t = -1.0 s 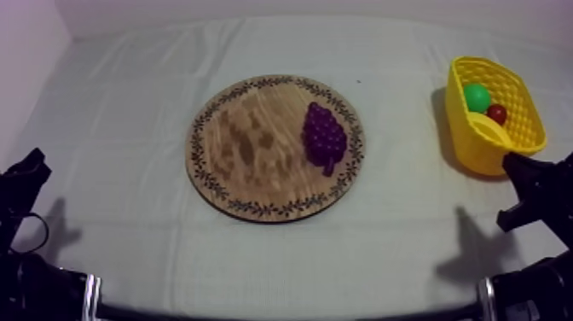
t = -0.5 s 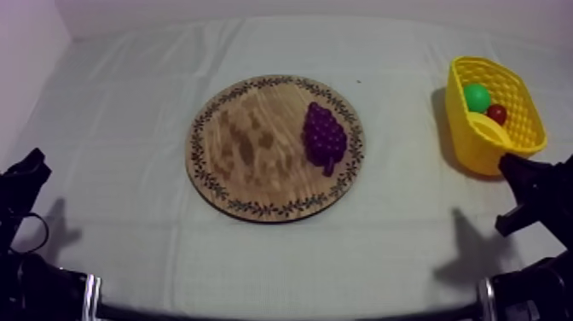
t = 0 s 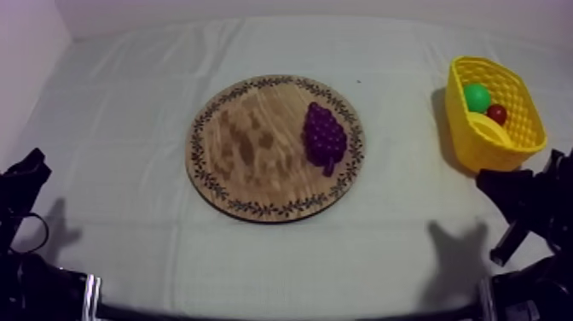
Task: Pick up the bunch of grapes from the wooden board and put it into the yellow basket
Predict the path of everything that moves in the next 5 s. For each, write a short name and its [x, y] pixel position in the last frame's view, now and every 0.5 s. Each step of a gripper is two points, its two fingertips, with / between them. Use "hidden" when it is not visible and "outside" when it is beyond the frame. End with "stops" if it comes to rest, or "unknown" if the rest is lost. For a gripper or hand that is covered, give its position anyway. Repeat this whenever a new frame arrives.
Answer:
robot's right gripper: [486, 178]/[486, 178] [487, 135]/[487, 135] [459, 56]/[459, 56] [387, 33]/[387, 32] [356, 35]/[389, 28] [340, 62]/[393, 49] [327, 102]/[379, 85] [313, 130]/[363, 111] [307, 141]/[355, 122] [306, 144]/[347, 126] [309, 136]/[344, 122]

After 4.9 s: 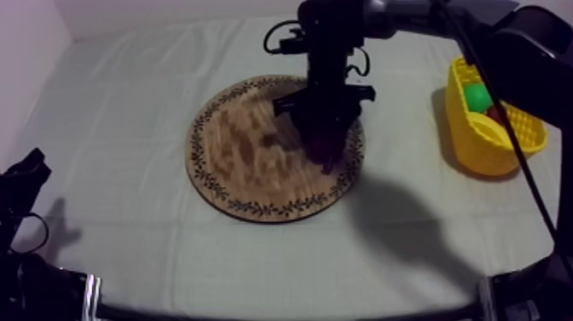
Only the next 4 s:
purple bunch of grapes: [324, 135] [329, 99] [361, 53] [446, 61] [522, 76] [525, 91] [492, 111] [484, 127] [483, 130]
robot's right gripper: [309, 139]/[344, 124] [312, 104]/[349, 89] [338, 52]/[378, 38] [422, 46]/[460, 39] [504, 69]/[537, 68] [507, 85]/[540, 86] [480, 94]/[518, 94] [503, 80]/[532, 82] [540, 95]/[542, 95]

